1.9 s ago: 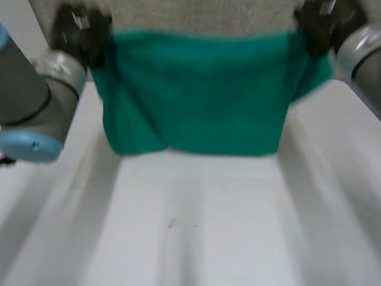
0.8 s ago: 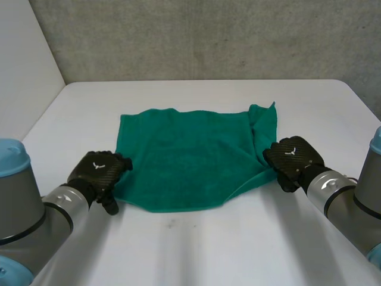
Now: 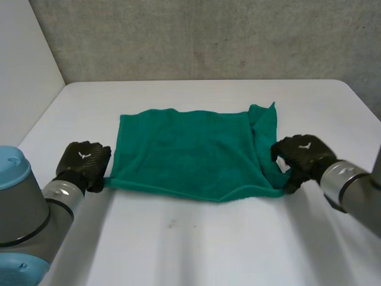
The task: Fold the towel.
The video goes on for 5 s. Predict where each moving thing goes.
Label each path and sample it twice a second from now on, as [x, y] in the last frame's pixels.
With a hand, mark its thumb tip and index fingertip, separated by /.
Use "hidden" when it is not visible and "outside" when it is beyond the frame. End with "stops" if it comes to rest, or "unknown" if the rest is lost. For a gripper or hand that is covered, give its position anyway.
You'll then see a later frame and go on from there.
green towel: [198, 153] [201, 153] [201, 153] [196, 139] [207, 169] [210, 184] [210, 189] [209, 190] [209, 188] [211, 176] [212, 163]
left robot hand: [99, 187]/[107, 169] [89, 178]/[96, 160] [86, 172]/[93, 154] [67, 158]/[73, 140] [60, 168]/[68, 149] [92, 213]/[107, 173] [124, 260]/[145, 198] [122, 264]/[141, 207] [122, 244]/[137, 197] [108, 204]/[119, 168] [93, 163]/[101, 139]
right robot hand: [288, 191]/[274, 157] [308, 195]/[294, 165] [290, 196]/[279, 168] [311, 139]/[303, 123] [344, 156]/[326, 138] [338, 166]/[319, 147] [324, 169]/[308, 150] [323, 171]/[306, 152] [323, 169]/[306, 150] [328, 152]/[312, 133] [334, 134]/[318, 116]

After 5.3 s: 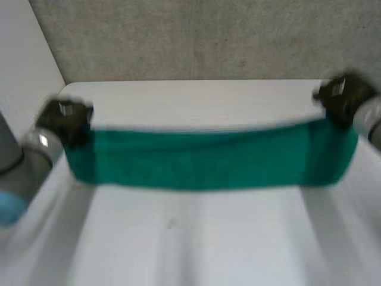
green towel: [213, 156] [194, 58] [195, 165] [203, 165] [198, 21] [197, 145] [209, 177] [208, 163] [210, 164] [208, 164] [204, 163]
left robot hand: [85, 138]/[90, 122] [55, 65]/[60, 46] [80, 192]/[89, 171] [75, 181]/[87, 159] [45, 12]/[50, 0] [89, 164]/[96, 143] [80, 194]/[88, 172] [97, 154]/[102, 126] [107, 159]/[114, 117] [107, 156]/[115, 115] [96, 153]/[102, 108]
right robot hand: [337, 124]/[321, 106] [353, 61]/[342, 42] [321, 194]/[300, 172] [345, 179]/[319, 162] [364, 4]/[355, 0] [316, 167]/[298, 145] [351, 189]/[326, 168] [314, 143]/[300, 118] [309, 161]/[293, 123] [316, 184]/[297, 144] [324, 191]/[305, 150]

